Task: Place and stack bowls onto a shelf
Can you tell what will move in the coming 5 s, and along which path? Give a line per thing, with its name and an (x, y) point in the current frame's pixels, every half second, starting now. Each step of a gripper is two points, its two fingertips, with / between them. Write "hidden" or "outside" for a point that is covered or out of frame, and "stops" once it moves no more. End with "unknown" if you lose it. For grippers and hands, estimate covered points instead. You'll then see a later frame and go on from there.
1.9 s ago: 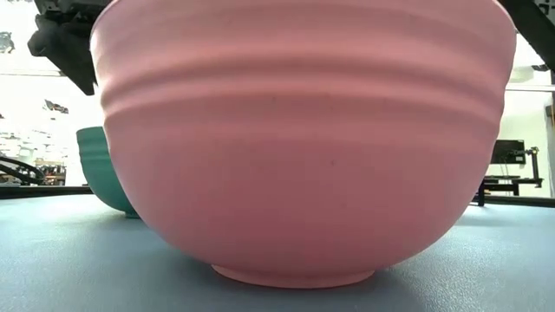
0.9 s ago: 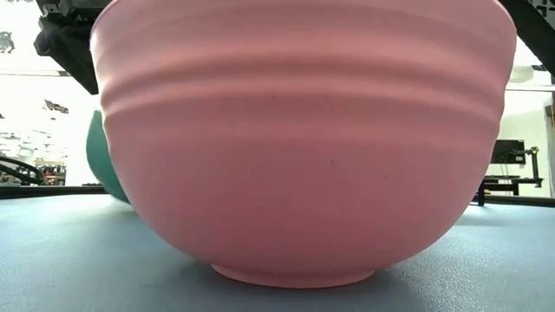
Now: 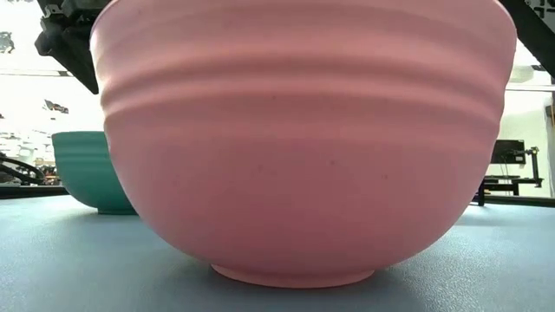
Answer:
right gripper: (191, 143)/(203, 153) (211, 137)/(223, 146) (231, 131)/(242, 139) (251, 126)/(262, 133) (298, 92)/(307, 97) (345, 65)/(354, 70) (385, 56)/(393, 60) (403, 62)/(411, 65) (410, 71)/(418, 74) (416, 78)/(423, 81) (416, 81)/(425, 84)

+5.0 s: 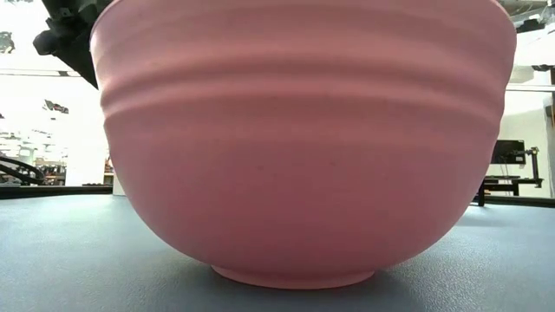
left gripper: (101, 91)/(143, 82) (103, 88)/(145, 79) (103, 88)/(145, 79) (107, 82)/(147, 71) (117, 70)/(153, 57) (135, 49)/(164, 34) (153, 30)/(176, 13) (163, 28)/(184, 10) (153, 37)/(173, 18) (145, 40)/(164, 20) (142, 42)/(160, 22)
right gripper: (416, 81)/(425, 84) (415, 83)/(430, 85) (412, 74)/(432, 77) (407, 44)/(429, 49) (403, 26)/(427, 31) outside outside outside outside outside outside

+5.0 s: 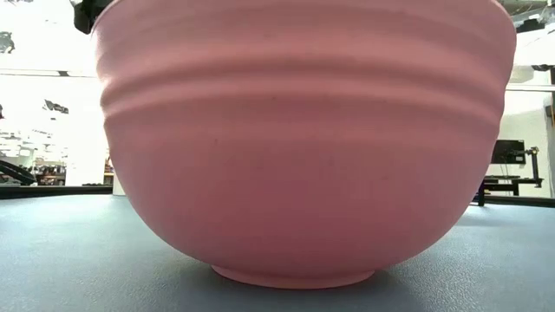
pink bowl: (303, 130) (303, 130) (303, 130) (303, 130) (303, 130) (303, 130) (303, 130) (303, 130) (303, 130) (303, 130) (320, 113)
left gripper: (142, 42)/(160, 22) (140, 44)/(155, 23) (135, 48)/(148, 26) (137, 48)/(150, 26) (137, 48)/(150, 26) (136, 48)/(149, 26) (135, 48)/(147, 26) (134, 48)/(146, 26) (132, 47)/(143, 26) (130, 46)/(140, 25) (129, 45)/(138, 25)

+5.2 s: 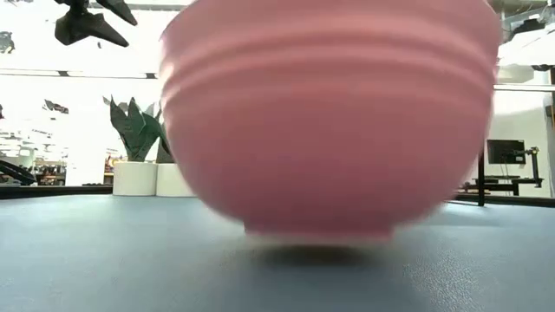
pink bowl: (329, 104) (337, 16) (363, 17) (391, 52) (391, 66) (392, 80) (392, 92) stops
left gripper: (128, 45)/(137, 24) (127, 47)/(137, 28) (127, 50)/(139, 31) (127, 50)/(140, 34) (127, 50)/(140, 33) (126, 50)/(139, 32) (126, 49)/(139, 31) (126, 49)/(139, 31) (127, 49)/(140, 32) (146, 28)/(154, 5) (157, 4)/(161, 0)
right gripper: outside outside (397, 18)/(403, 21) (416, 48)/(422, 51) (417, 60)/(423, 63) (417, 73)/(424, 75) (416, 82)/(425, 84) (410, 76)/(425, 81) (395, 36)/(404, 41) outside outside

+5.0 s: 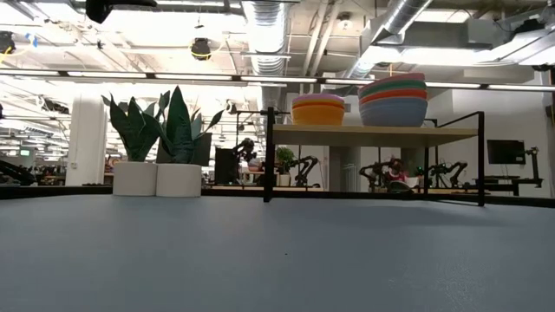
left gripper: (157, 4)/(161, 0) (152, 3)/(155, 0) (146, 1)/(148, 0) (143, 7)/(143, 5) (145, 44)/(141, 32) (147, 81)/(139, 59) (150, 95)/(141, 71) stops
right gripper: outside outside outside (472, 5)/(479, 4) (458, 31)/(466, 25) (444, 57)/(454, 46) (438, 68)/(449, 55) (438, 76)/(448, 63) (437, 85)/(446, 73) stops

